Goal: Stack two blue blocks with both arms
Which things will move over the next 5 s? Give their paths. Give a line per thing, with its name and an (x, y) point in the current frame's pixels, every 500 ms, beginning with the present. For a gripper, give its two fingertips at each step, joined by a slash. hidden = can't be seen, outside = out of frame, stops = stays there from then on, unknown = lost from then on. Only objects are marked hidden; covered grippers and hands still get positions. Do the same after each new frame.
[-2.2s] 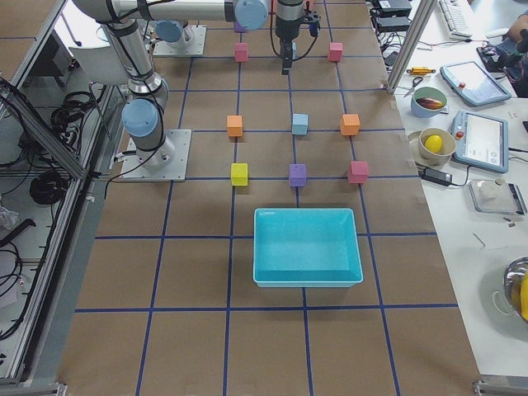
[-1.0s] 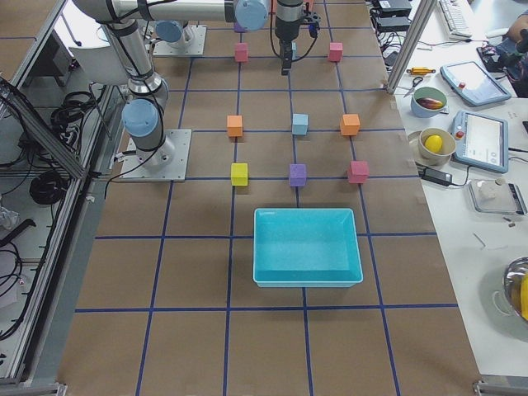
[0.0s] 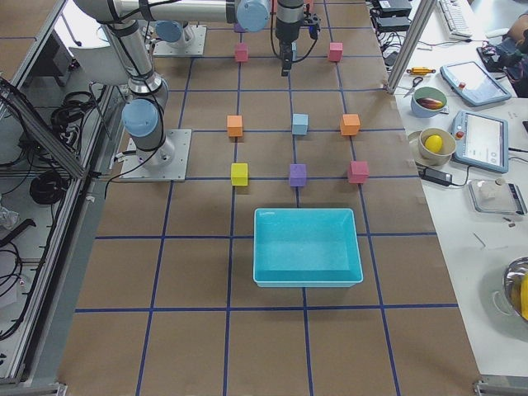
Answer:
light blue block: (299, 124) (299, 124) (299, 124) (299, 124) (299, 124) (293, 113) (282, 96) (272, 80) (267, 84) (263, 87) (262, 87)
light blue block: (290, 51) hidden hidden hidden (290, 51) (290, 51) (290, 51) (290, 50) (292, 42) (295, 35) hidden
right gripper: (285, 76)/(285, 69) (300, 97)/(299, 90) (312, 117)/(311, 109) (307, 122)/(307, 114) (302, 127)/(302, 119) (294, 119)/(293, 110) (283, 101)/(282, 93) (273, 84)/(272, 78) (268, 87)/(268, 80) (264, 90)/(264, 83) (269, 87)/(269, 80)
left gripper: outside outside (292, 34)/(292, 29) (291, 42)/(291, 36) (290, 50)/(290, 44) (290, 54)/(290, 47) (290, 54)/(290, 48) (290, 53)/(290, 47) (293, 46)/(292, 40) (296, 39)/(295, 32) (293, 40)/(293, 33)

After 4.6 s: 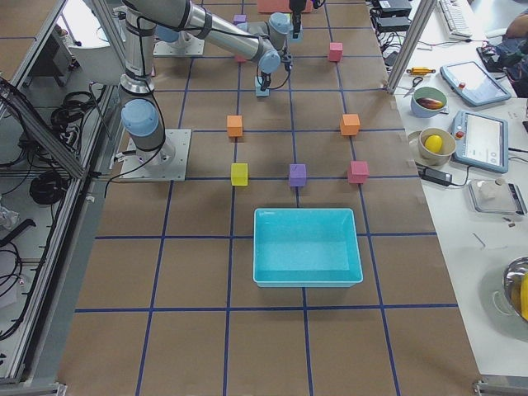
light blue block: (295, 34) hidden hidden hidden (266, 63) (263, 70) (262, 74) stops
right gripper: (263, 91)/(263, 83) (270, 87)/(270, 79) (277, 83)/(276, 75) (285, 79)/(284, 72) (293, 76)/(292, 69) (290, 71)/(290, 64) (286, 72)/(286, 65) (282, 75)/(282, 68) (279, 76)/(279, 70) (277, 75)/(277, 68) (276, 73)/(275, 67)
left gripper: (296, 38)/(295, 31) (293, 40)/(293, 34) (290, 42)/(290, 36) (282, 51)/(282, 44) (269, 66)/(269, 58) (264, 75)/(264, 68) stops

